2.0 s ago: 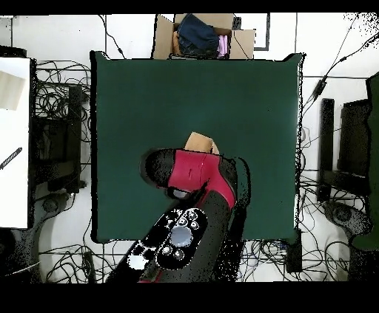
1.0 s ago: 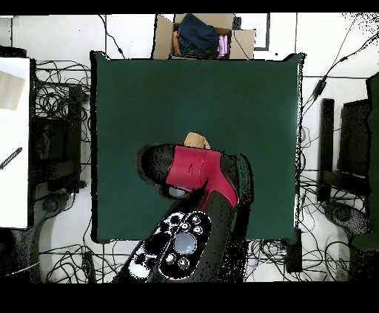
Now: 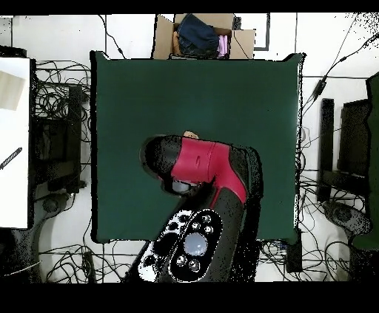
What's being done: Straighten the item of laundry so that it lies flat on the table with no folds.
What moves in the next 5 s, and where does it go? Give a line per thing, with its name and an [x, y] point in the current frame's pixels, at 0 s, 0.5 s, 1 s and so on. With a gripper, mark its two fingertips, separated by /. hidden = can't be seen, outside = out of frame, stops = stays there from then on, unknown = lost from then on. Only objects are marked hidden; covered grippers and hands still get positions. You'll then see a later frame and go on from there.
orange towel: [189, 159] [186, 159] [184, 161] [179, 164] [174, 168] [171, 170] [166, 173] [158, 175] [149, 180] [139, 186] [131, 192]
gripper: [206, 185]/[206, 185] [202, 183]/[202, 183] [199, 186]/[199, 186] [191, 185]/[191, 185] [176, 185]/[176, 185] [171, 186]/[171, 186] [165, 187]/[165, 187] [155, 191]/[155, 191] [142, 194]/[142, 194] [128, 202]/[128, 202] [118, 211]/[118, 211]

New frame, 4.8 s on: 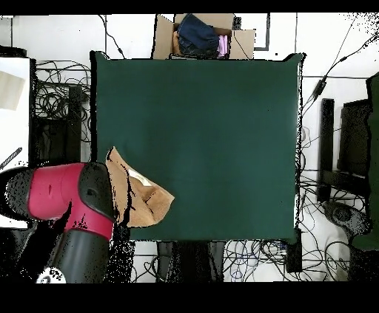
orange towel: [133, 193] [128, 191] [117, 185] [120, 183] [127, 180] [147, 180] [156, 180] [160, 180] [167, 182] [178, 186] [184, 188]
gripper: [119, 210]/[119, 210] [110, 211]/[110, 211] [96, 209]/[96, 209] [100, 208]/[100, 208] [120, 207]/[120, 207] [141, 202]/[141, 202] [152, 201]/[152, 201] [164, 203]/[164, 203] [185, 203]/[185, 203] [207, 206]/[207, 206] [212, 203]/[212, 203]

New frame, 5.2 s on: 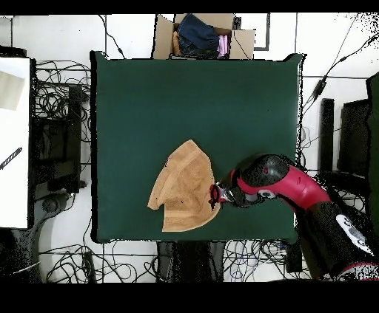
orange towel: [185, 188] [185, 188] [185, 188] [187, 187] [188, 186] [190, 184] [192, 182] [195, 180] [198, 180] [201, 179] [202, 179]
gripper: [211, 200]/[211, 200] [208, 197]/[208, 197] [209, 195]/[209, 195] [218, 193]/[218, 193] [222, 191]/[222, 191] [227, 192]/[227, 192] [232, 190]/[232, 190] [236, 185]/[236, 185] [240, 183]/[240, 183] [243, 180]/[243, 180] [245, 178]/[245, 178]

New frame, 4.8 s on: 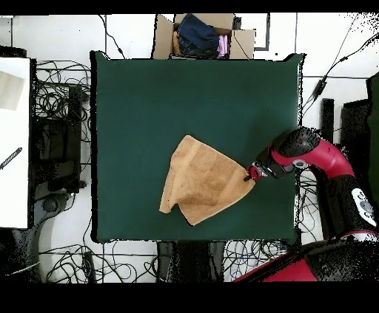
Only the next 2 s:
orange towel: [202, 179] [203, 178] [206, 178] [208, 177] [210, 177]
gripper: [245, 178]/[245, 178] [246, 178]/[246, 178] [249, 176]/[249, 176] [253, 174]/[253, 174] [254, 174]/[254, 174]

